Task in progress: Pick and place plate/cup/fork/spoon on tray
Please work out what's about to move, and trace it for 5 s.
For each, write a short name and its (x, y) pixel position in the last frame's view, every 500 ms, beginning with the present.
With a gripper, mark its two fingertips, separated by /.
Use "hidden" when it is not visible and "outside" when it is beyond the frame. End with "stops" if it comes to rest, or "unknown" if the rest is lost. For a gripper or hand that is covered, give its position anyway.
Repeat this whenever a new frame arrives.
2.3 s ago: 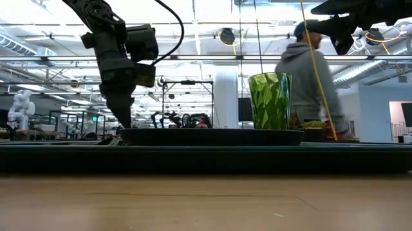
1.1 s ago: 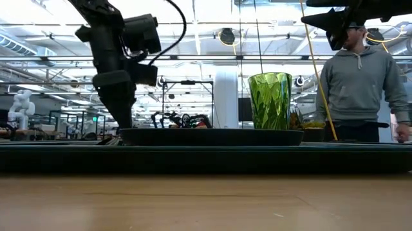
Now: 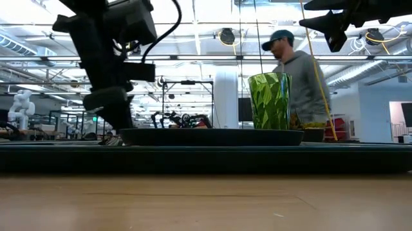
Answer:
robot's left gripper: (132, 134)/(130, 139) (132, 133)/(130, 138) (132, 133)/(130, 138) (126, 147)/(122, 153) (127, 147)/(121, 154) (123, 141)/(116, 148) (118, 145)/(110, 152) (127, 142)/(118, 148) (124, 141)/(115, 147) (130, 128)/(123, 134) (139, 124)/(134, 129)

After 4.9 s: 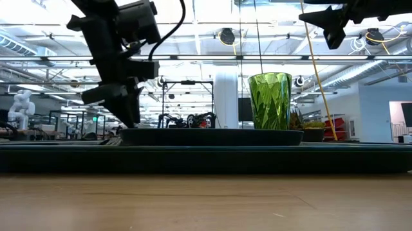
robot's left gripper: (138, 124)/(132, 129) (136, 128)/(128, 132) (141, 126)/(135, 131) (142, 138)/(135, 144) (146, 137)/(139, 143) (153, 123)/(146, 129) (147, 122)/(141, 128) (150, 124)/(144, 130) (150, 132)/(144, 137) (147, 137)/(141, 143) (152, 125)/(147, 131)

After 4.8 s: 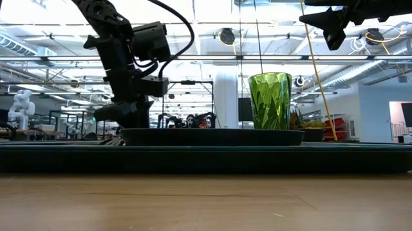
robot's left gripper: (148, 136)/(142, 142) (169, 91)/(168, 95) (156, 67)/(156, 65) (109, 52)/(109, 51) (107, 71)/(107, 70) (105, 67)/(105, 67) stops
robot's right gripper: (304, 1)/(300, 16) (305, 10)/(301, 24) (310, 7)/(305, 19) (330, 22)/(325, 32) (330, 36)/(323, 47) (327, 51)/(321, 62) (327, 54)/(321, 64) (325, 59)/(323, 61) (324, 59)/(323, 60) (324, 56)/(322, 57) (324, 56)/(322, 57)

